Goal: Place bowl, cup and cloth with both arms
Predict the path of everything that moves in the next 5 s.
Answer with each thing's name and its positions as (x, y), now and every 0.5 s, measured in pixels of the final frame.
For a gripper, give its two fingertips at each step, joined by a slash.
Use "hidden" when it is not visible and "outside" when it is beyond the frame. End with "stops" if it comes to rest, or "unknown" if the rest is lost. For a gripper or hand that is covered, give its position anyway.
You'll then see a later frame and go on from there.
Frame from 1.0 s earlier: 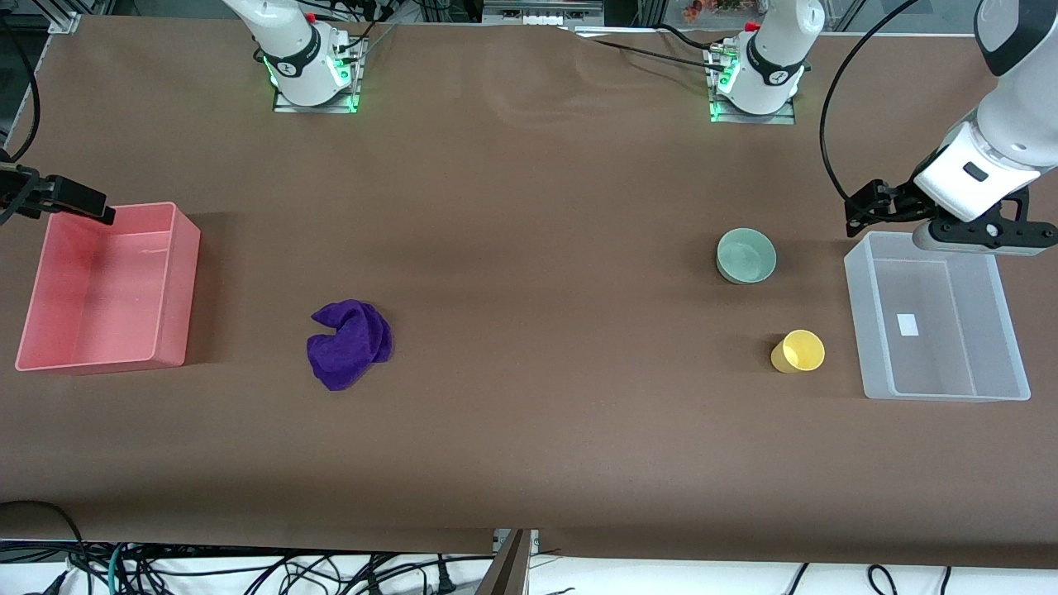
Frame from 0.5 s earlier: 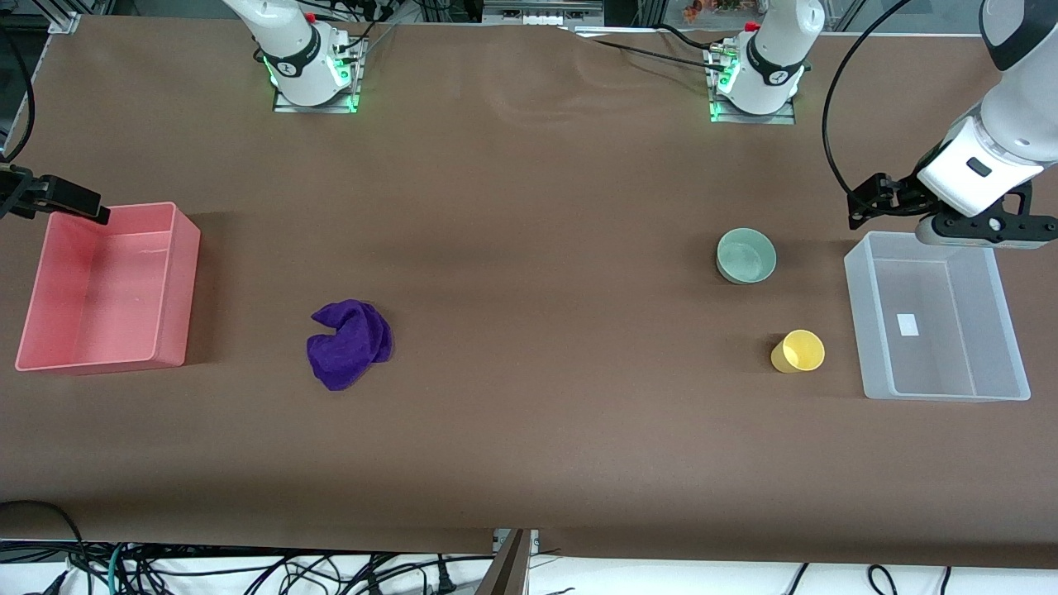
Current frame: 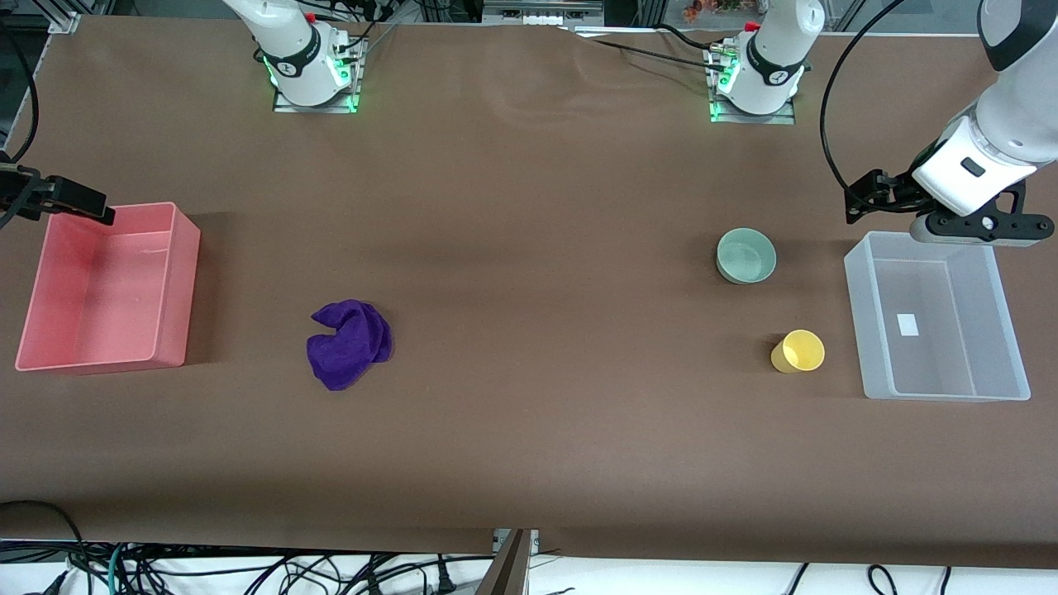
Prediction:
purple cloth: (349, 344) (349, 344) (349, 344) (349, 344) (349, 344) (346, 345) (268, 312) (195, 285) (139, 271) (116, 267) (136, 278)
green bowl: (746, 256) (746, 256) (746, 256) (746, 256) (746, 256) (746, 256) (754, 251) (791, 261) (865, 292) (910, 317) (912, 322)
robot's left gripper: (851, 217)/(915, 220) (851, 215)/(915, 218) (850, 215)/(914, 218) (826, 200)/(884, 209) (763, 232)/(808, 250) (746, 259)/(779, 282) (755, 270)/(764, 277) (816, 261)/(818, 262) (933, 292)/(934, 293) (933, 338)/(935, 339) (930, 326)/(958, 350)
robot's right gripper: (42, 213)/(108, 218) (86, 237)/(147, 239) (194, 301)/(246, 300) (289, 337)/(333, 342) (324, 332)/(367, 334) (333, 335)/(353, 336) (284, 325)/(286, 325) (104, 253)/(106, 252) (31, 241)/(33, 241) (86, 250)/(89, 249) (49, 266)/(87, 259)

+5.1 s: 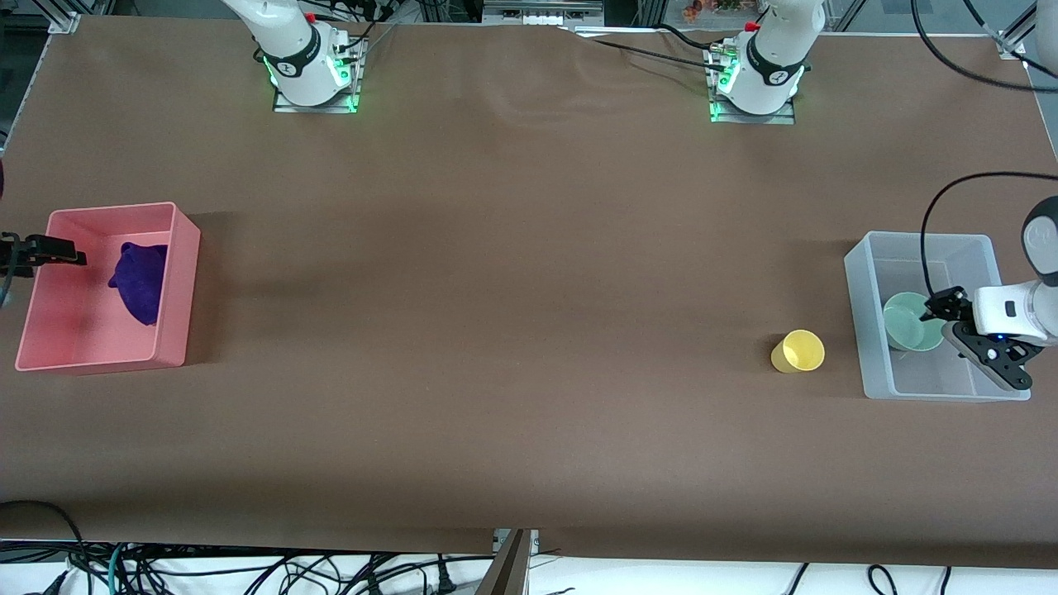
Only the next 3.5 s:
yellow cup: (798, 350) (798, 350) (795, 350) (832, 334) (926, 293) (924, 314) stops
robot's left gripper: (926, 319)/(960, 350) (828, 334)/(867, 368) (802, 351)/(819, 368) (834, 349)/(835, 350) (953, 303)/(954, 305) (944, 320)/(946, 322) (946, 312)/(969, 334) (909, 268)/(965, 294)
robot's right gripper: (36, 270)/(83, 259) (52, 267)/(117, 253) (2, 236)/(78, 224) (45, 204)/(115, 200) stops

